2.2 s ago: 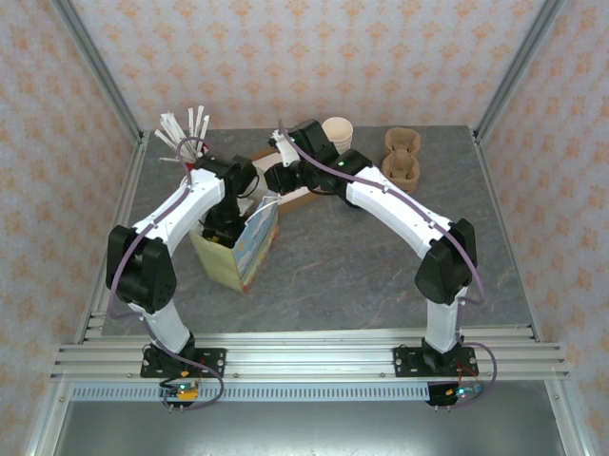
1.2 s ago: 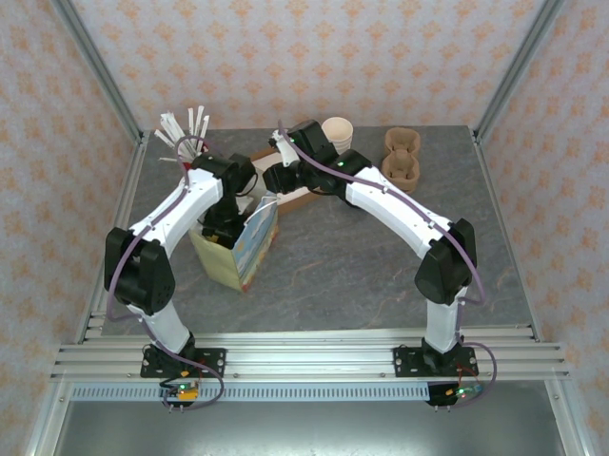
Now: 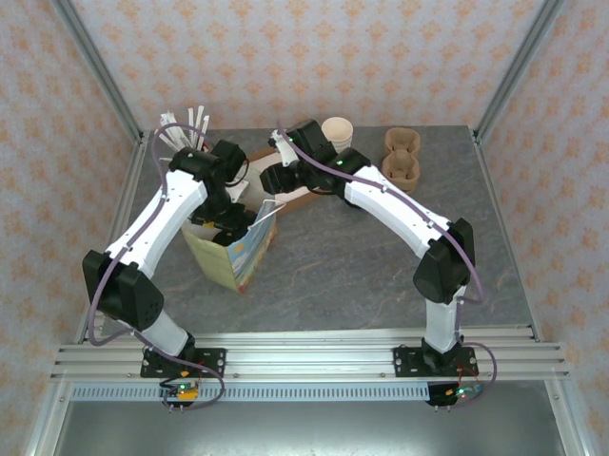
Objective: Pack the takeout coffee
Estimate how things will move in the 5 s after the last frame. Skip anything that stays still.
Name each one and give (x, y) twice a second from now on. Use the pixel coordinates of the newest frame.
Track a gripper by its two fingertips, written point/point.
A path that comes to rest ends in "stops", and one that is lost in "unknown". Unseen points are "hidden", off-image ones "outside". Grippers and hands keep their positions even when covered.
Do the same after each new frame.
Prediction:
white wrapped straw: (179, 151) (179, 151) (179, 151) (179, 151) (179, 151) (179, 151) (179, 151) (179, 152) (174, 150) (163, 137) (178, 163)
robot's left gripper: (215, 226)/(246, 234) (214, 218)/(246, 226) (213, 208)/(246, 216) (211, 197)/(244, 204) (184, 161)/(220, 162) (132, 163)/(155, 148) (149, 170)/(166, 155) (159, 162)/(165, 157) (160, 156)/(161, 155) (138, 133)/(138, 133) (140, 153)/(141, 153)
robot's right gripper: (264, 182)/(278, 176) (263, 181)/(280, 175) (261, 180)/(283, 173) (259, 176)/(286, 169) (266, 143)/(298, 138) (299, 154)/(333, 149) (301, 164)/(334, 157) (292, 169)/(324, 161) (291, 169)/(322, 162) (291, 170)/(322, 163) (301, 165)/(334, 157)

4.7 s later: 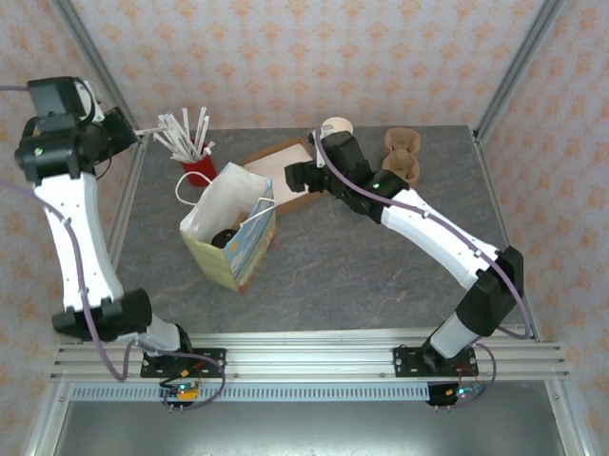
white wrapped straw: (157, 130) (191, 184) (216, 214) hidden hidden hidden hidden hidden hidden hidden hidden
robot's left gripper: (126, 131)/(126, 131) (157, 191)/(157, 191) (186, 213)/(186, 213) (213, 207)/(220, 207) (196, 180)/(219, 180) (180, 170)/(207, 169) (183, 172)/(210, 171) (183, 173)/(210, 172) (183, 176)/(210, 175) stops
robot's right gripper: (292, 170)/(324, 163) (312, 157)/(346, 151) (326, 157)/(361, 152) (346, 161)/(379, 162) (305, 173)/(327, 170) (293, 172)/(313, 168) (297, 179)/(313, 175) (298, 177)/(306, 176) (295, 171)/(303, 170) (296, 176)/(312, 173) (297, 179)/(305, 178)

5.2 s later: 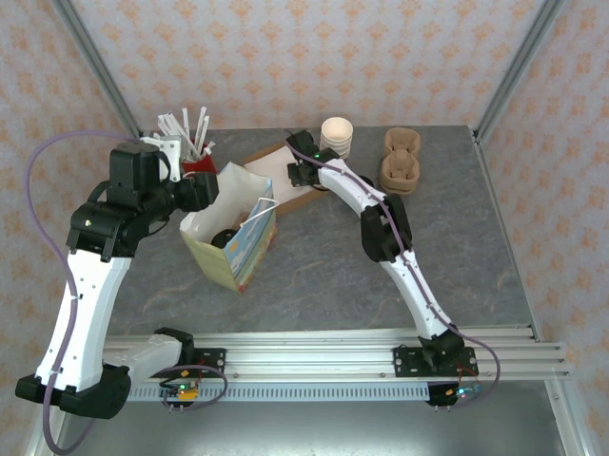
white paper napkin: (285, 174) (285, 169) (284, 157) (295, 134) (323, 112) (333, 104) (330, 100) (325, 97) (302, 114) (248, 147) (221, 173)
robot's left gripper: (186, 181)/(212, 180) (185, 181)/(212, 180) (185, 180)/(212, 179) (194, 170)/(218, 168) (227, 144)/(248, 133) (271, 138)/(290, 119) (297, 128)/(309, 104) (304, 109)/(307, 100) (288, 114)/(289, 114) (235, 121)/(235, 121) (200, 153)/(200, 153)
robot's right gripper: (297, 178)/(302, 177) (297, 173)/(299, 173) (295, 148)/(296, 148) (303, 122)/(304, 122) (351, 103)/(351, 104) (349, 98)/(349, 98) (344, 86)/(344, 86) (343, 89)/(343, 90) (345, 105)/(349, 113) (348, 133)/(368, 137) (336, 148)/(357, 150)

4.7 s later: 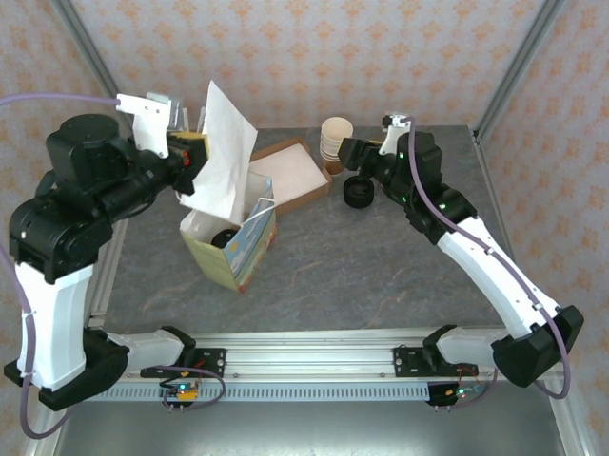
white paper napkin: (222, 160) (220, 183) (228, 195) (229, 208) (222, 206) (227, 207) (232, 209) stops
robot's left gripper: (206, 137)/(206, 137) (212, 161)/(213, 161) (223, 168)/(223, 169) (237, 198)/(238, 199) (230, 194)/(231, 194) (226, 200)/(227, 200) (242, 201)/(242, 201) (229, 200)/(246, 202) (210, 191)/(227, 192) (215, 220)/(229, 222) (163, 181)/(196, 179)
robot's right gripper: (343, 141)/(364, 144) (336, 150)/(357, 151) (335, 152)/(356, 154) (335, 155)/(357, 157) (335, 156)/(357, 159) (333, 158)/(355, 161) (332, 159)/(354, 161) (330, 163)/(352, 165) (331, 164)/(353, 166) (331, 163)/(354, 166) (358, 164)/(387, 166)

